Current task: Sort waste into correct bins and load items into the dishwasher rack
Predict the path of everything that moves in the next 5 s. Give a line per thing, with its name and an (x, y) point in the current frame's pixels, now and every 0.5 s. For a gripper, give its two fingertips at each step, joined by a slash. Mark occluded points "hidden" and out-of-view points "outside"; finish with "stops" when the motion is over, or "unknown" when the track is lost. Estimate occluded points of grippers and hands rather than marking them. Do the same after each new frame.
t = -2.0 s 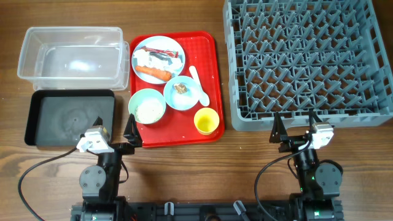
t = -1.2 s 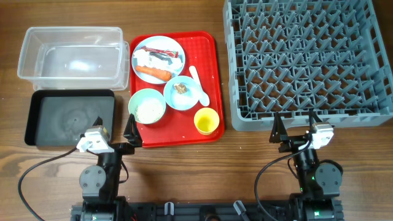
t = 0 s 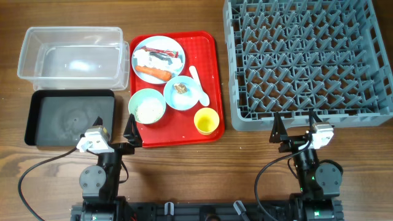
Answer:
red wrapper: (160, 53) (160, 53) (160, 53) (160, 53) (160, 53) (161, 53) (162, 57) (152, 53) (124, 37) (79, 47) (103, 57)
large crumpled white napkin: (149, 60) (149, 60) (149, 60) (149, 60) (149, 60) (149, 60) hidden hidden hidden hidden (85, 64)
left gripper: (99, 117)/(131, 114) (101, 115)/(133, 113) (111, 92)/(136, 100) (144, 63)/(150, 83) (165, 49)/(172, 67) (156, 19)/(169, 33) (156, 43)/(166, 50) (145, 50)/(152, 54) (118, 33)/(123, 38) (71, 44)/(73, 48) (84, 38)/(72, 65)
right gripper: (276, 112)/(312, 109) (276, 110)/(311, 107) (283, 101)/(311, 88) (274, 97)/(274, 73) (268, 98)/(268, 76) (272, 104)/(269, 79) (270, 99)/(269, 77) (267, 97)/(267, 76) (265, 98)/(265, 79) stops

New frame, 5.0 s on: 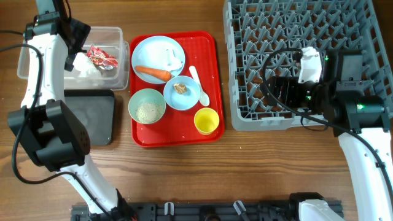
small white tissue: (173, 60) (173, 60) (173, 60) (173, 62) (151, 37) (118, 50) (104, 67) stops
carrot: (154, 73) (154, 73) (154, 73) (154, 73) (154, 73) (154, 73) (154, 73) (154, 73) (154, 74) (138, 78) (103, 87)
left gripper: (84, 38)/(72, 65) (122, 10)/(133, 29) (159, 44)/(172, 52) (168, 57)/(174, 60) (145, 32)/(149, 35) (113, 31)/(109, 43) (116, 26)/(119, 45) (154, 52)/(146, 69) (161, 66)/(152, 80) (142, 73)/(137, 83) (105, 82)/(100, 91)

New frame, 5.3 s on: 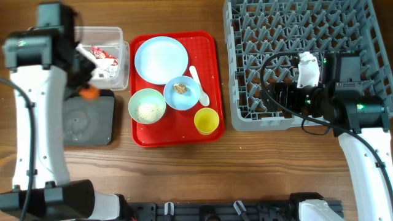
carrot: (82, 92) (75, 116) stops
green bowl: (147, 106) (147, 106) (147, 106) (147, 106) (147, 106) (147, 108) (146, 106) (126, 105) (102, 105) (79, 103) (72, 97)
white rice: (149, 112) (149, 112) (149, 112) (149, 112) (149, 112) (148, 113) (147, 112) (127, 117) (101, 123) (83, 129) (80, 131)
left gripper: (84, 87)/(77, 96) (76, 110)/(72, 122) (84, 103)/(77, 126) (141, 102)/(134, 121) (164, 109)/(158, 123) (160, 116)/(155, 125) (158, 114)/(153, 122) (132, 108)/(128, 115) (101, 102)/(97, 108) (72, 96)/(68, 102) (62, 92)/(59, 98)

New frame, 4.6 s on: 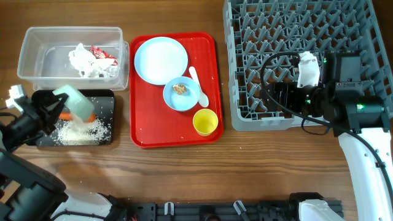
green bowl: (74, 102) (72, 96) (83, 91) (111, 100) (135, 121) (146, 125) (148, 121) stops
blue bowl: (182, 93) (182, 93) (182, 93) (182, 93) (182, 93) (182, 93) (182, 93) (182, 93) (182, 93) (149, 94) (109, 95)
brown food scrap: (180, 88) (180, 88) (180, 88) hidden hidden hidden hidden hidden hidden hidden (105, 94)
left gripper: (66, 96)/(63, 102) (61, 91)/(58, 97) (73, 86)/(71, 93) (110, 98)/(108, 104) (145, 123)/(147, 129) (160, 130)/(164, 137) (164, 123)/(170, 132) (179, 112)/(186, 120) (194, 100)/(202, 108) (161, 89)/(165, 96) (117, 79)/(114, 83)

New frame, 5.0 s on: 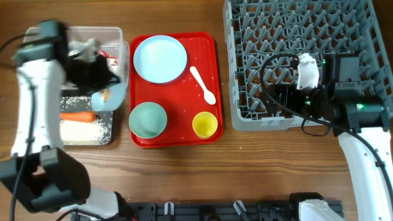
blue bowl: (109, 95) (82, 110) (91, 90) (147, 92) (181, 93) stops
brown food scrap: (105, 94) hidden (77, 137) (77, 137) (77, 137) (77, 137) (77, 137) hidden hidden hidden hidden
yellow cup: (204, 125) (204, 125) (204, 125) (204, 125) (204, 125) (204, 125) (201, 105) (217, 88) (237, 71) (257, 55) (276, 67)
left gripper: (117, 79)/(114, 83) (74, 101)/(72, 107) (84, 84)/(81, 90) (153, 93)/(156, 99) (191, 87)/(192, 98) (196, 113)/(188, 121) (193, 100)/(188, 107) (195, 89)/(192, 96) (199, 81)/(197, 87) (203, 74)/(202, 79) (158, 71)/(159, 88)
right gripper: (263, 106)/(263, 87) (263, 106)/(263, 87) (263, 106)/(263, 87) (262, 106)/(262, 87) (263, 104)/(263, 85) (264, 102)/(264, 84) (257, 100)/(255, 87) (257, 91)/(258, 79) (260, 79)/(264, 68) (262, 68)/(270, 58) (273, 76)/(276, 65)

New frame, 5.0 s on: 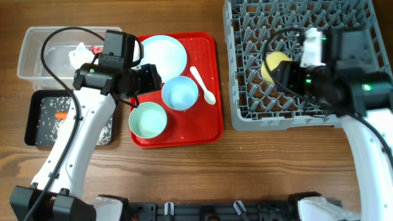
blue bowl: (181, 93) (181, 93) (181, 93) (181, 93) (181, 93) (178, 94) (198, 61) (252, 2) (265, 13) (251, 32) (248, 36)
yellow cup: (276, 67) (267, 82) (268, 88) stops
left gripper: (158, 71)/(159, 88) (156, 71)/(157, 90) (156, 72)/(157, 90) (158, 72)/(159, 90) (160, 72)/(162, 90) (143, 65)/(149, 83) (136, 61)/(143, 80) stops
right gripper: (273, 76)/(276, 65) (263, 84)/(271, 76) (262, 85)/(276, 81) (229, 83)/(236, 71) (196, 80)/(196, 60) (190, 90)/(195, 86) (211, 64)/(217, 63) (257, 13)/(263, 9) (264, 22)/(270, 15) (244, 38)/(249, 21) (178, 93)/(180, 78)

